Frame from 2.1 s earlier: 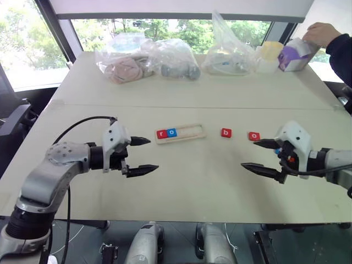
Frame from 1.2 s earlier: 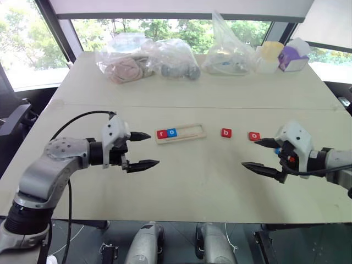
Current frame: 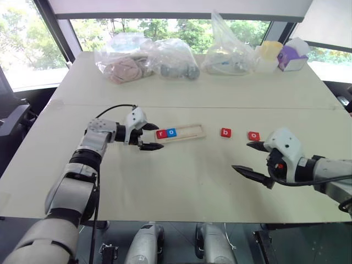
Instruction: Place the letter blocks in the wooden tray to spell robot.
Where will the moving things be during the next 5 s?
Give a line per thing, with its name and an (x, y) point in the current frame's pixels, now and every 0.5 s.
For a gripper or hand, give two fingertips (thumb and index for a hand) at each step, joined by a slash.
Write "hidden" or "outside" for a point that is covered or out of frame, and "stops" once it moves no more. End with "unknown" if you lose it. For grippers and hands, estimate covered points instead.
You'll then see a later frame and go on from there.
wooden tray: (180, 134) (180, 134) (182, 134) (184, 136) (189, 145) (196, 157) (201, 167) (201, 166) (201, 166) (199, 167) (197, 167)
red letter r block: (162, 134) (162, 134) (164, 134) (165, 135) (169, 143) (175, 154) (180, 163) (180, 164) (179, 167) (178, 167) (175, 167)
blue letter o block: (172, 133) (172, 133) (174, 133) (175, 135) (179, 143) (186, 155) (191, 164) (191, 164) (190, 165) (189, 165) (186, 165)
left gripper: (159, 128)/(164, 146) (161, 128)/(166, 145) (161, 128)/(167, 144) (163, 129)/(168, 146) (167, 137)/(171, 154) (173, 147)/(177, 166) (178, 155)/(181, 176) (172, 154)/(175, 176) (158, 154)/(160, 179) (146, 147)/(149, 171) (146, 146)/(150, 171)
right gripper: (246, 144)/(232, 166) (246, 145)/(231, 167) (246, 144)/(231, 166) (247, 144)/(232, 166) (247, 143)/(231, 165) (247, 141)/(231, 163) (246, 140)/(230, 162) (243, 137)/(228, 158) (241, 130)/(224, 146) (231, 132)/(216, 138) (229, 132)/(213, 134)

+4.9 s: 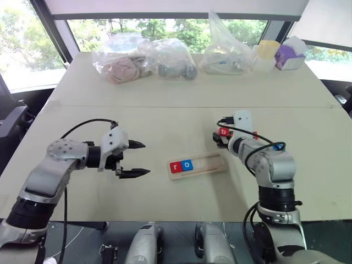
red letter b block: (224, 132) (219, 131) (225, 134) (246, 151) (248, 156) (246, 160) (244, 163) (245, 164) (244, 164) (219, 162) (201, 162)
left gripper: (146, 146)/(150, 171) (145, 144)/(150, 169) (147, 145)/(152, 170) (152, 147)/(158, 170) (155, 148)/(159, 172) (154, 148)/(159, 172) (154, 147)/(159, 172) (152, 153)/(154, 180) (152, 153)/(152, 181) (153, 152)/(153, 179) (154, 152)/(155, 179)
right gripper: (230, 132)/(214, 135) (225, 131)/(208, 132) (230, 133)/(219, 135) (251, 150)/(239, 152) (254, 155)/(242, 159) (254, 155)/(247, 170) (254, 155)/(251, 182) (246, 152)/(246, 175) (244, 159)/(243, 170) (219, 156)/(221, 169) (199, 156)/(203, 168)

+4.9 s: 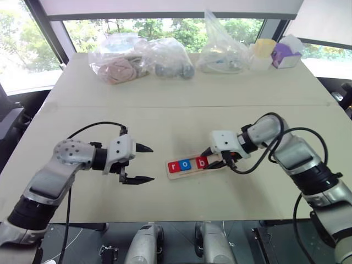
red letter b block: (202, 162) (196, 162) stops
left gripper: (153, 151)/(155, 178) (155, 153)/(156, 181) (155, 153)/(156, 181) (155, 153)/(156, 181) (155, 153)/(157, 180) (155, 152)/(158, 180) (156, 151)/(159, 179) (158, 149)/(161, 177) (160, 146)/(163, 174) (162, 145)/(164, 173) (163, 143)/(165, 171)
right gripper: (200, 156)/(204, 168) (194, 156)/(199, 168) (194, 156)/(199, 168) (193, 151)/(200, 174) (197, 125)/(196, 148) (197, 131)/(196, 154) (201, 132)/(201, 155) (229, 119)/(220, 135) (252, 123)/(235, 128) (254, 132)/(237, 133) (250, 133)/(237, 134)

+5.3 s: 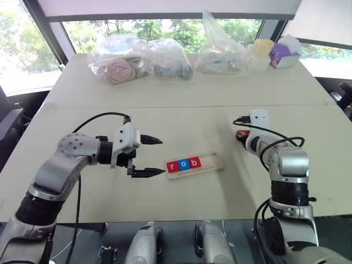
red letter o block: (243, 134) (242, 149) (241, 155) (241, 157) (241, 157) (241, 158) (241, 158) (241, 159) (241, 158) (226, 156) (212, 156)
left gripper: (163, 142)/(166, 170) (163, 142)/(166, 171) (163, 143)/(166, 171) (164, 142)/(167, 169) (166, 137)/(170, 164) (167, 134)/(172, 161) (168, 137)/(171, 165) (171, 139)/(173, 168) (171, 137)/(175, 166) (170, 138)/(173, 167) (166, 138)/(170, 168)
right gripper: (248, 134)/(237, 135) (248, 149)/(236, 150) (247, 155)/(236, 157) (247, 157)/(235, 158) (248, 157)/(236, 158) (250, 152)/(237, 157) (250, 144)/(240, 159) (243, 146)/(238, 167) (240, 150)/(238, 166) (226, 150)/(227, 162) (211, 150)/(214, 163)

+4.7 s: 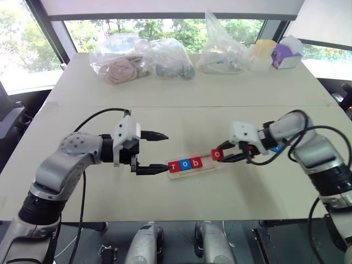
red letter o block: (217, 155) (209, 157) (206, 160) (206, 159) (206, 158) (206, 158) (206, 159) (207, 162) stops
left gripper: (169, 138)/(172, 167) (164, 139)/(168, 169) (156, 145)/(158, 175) (156, 144)/(159, 174) (157, 143)/(161, 173) (160, 142)/(163, 172) (160, 141)/(164, 172) (161, 140)/(165, 171) (164, 141)/(167, 172) (167, 141)/(169, 172) (168, 141)/(169, 172)
right gripper: (217, 148)/(218, 161) (208, 151)/(211, 164) (205, 153)/(208, 166) (203, 150)/(209, 170) (202, 142)/(211, 166) (203, 126)/(203, 148) (207, 126)/(207, 148) (222, 108)/(215, 130) (246, 119)/(233, 134) (272, 138)/(255, 144) (279, 144)/(264, 146)

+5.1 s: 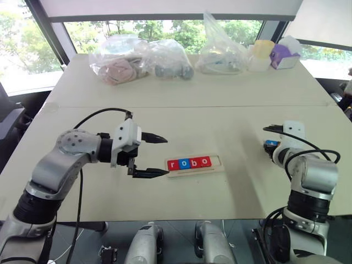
blue letter t block: (272, 145) (258, 157) (252, 163) (251, 165) (250, 165) (250, 165) (250, 165) (239, 153) (221, 157) (218, 159) (217, 159)
bottle with dark lid: (349, 88) (312, 64) (301, 58) stops
right gripper: (278, 144)/(265, 146) (265, 157)/(252, 160) (259, 159)/(248, 168) (259, 156)/(250, 173) (257, 156)/(253, 180) (254, 157)/(252, 176) (250, 158)/(251, 173) (239, 147)/(239, 160) (221, 151)/(224, 164) (218, 153)/(221, 165) (216, 153)/(220, 165)
human hand: outside (303, 62)/(309, 51) (304, 62)/(309, 56) (312, 67)/(312, 67) (315, 72)/(313, 76) outside outside outside outside (347, 113)/(339, 106) (345, 110)/(336, 103)

